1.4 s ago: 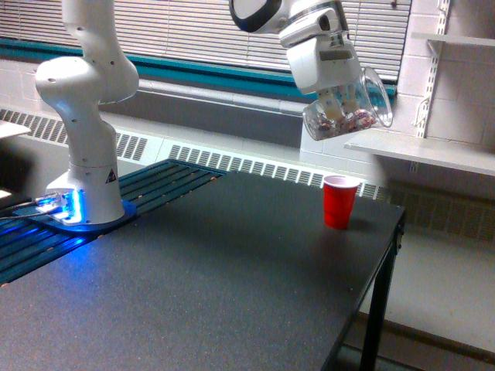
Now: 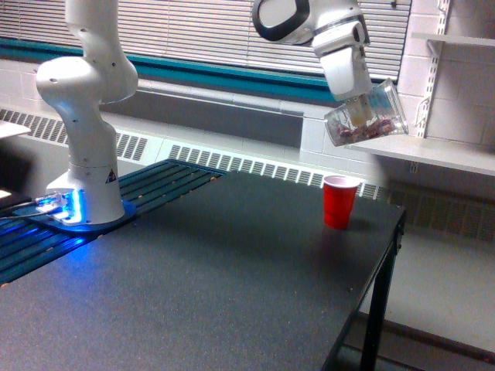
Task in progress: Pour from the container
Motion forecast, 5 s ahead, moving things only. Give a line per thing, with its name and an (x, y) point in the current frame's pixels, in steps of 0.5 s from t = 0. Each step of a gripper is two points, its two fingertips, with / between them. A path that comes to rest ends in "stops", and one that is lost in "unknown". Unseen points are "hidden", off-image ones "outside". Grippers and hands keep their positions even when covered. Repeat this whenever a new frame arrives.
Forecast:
clear plastic jar: (367, 115) (356, 124) (352, 127) (346, 133) (340, 139) (330, 146) (320, 151) stops
gripper: (365, 127)/(365, 126) (355, 134)/(355, 133) (348, 136)/(348, 136) (344, 140)/(344, 140) (337, 146)/(336, 145) (328, 150)/(327, 150) (317, 156)/(317, 155) (311, 157)/(310, 157) (314, 159)/(313, 158) (314, 160)/(313, 159) (313, 155)/(312, 154)

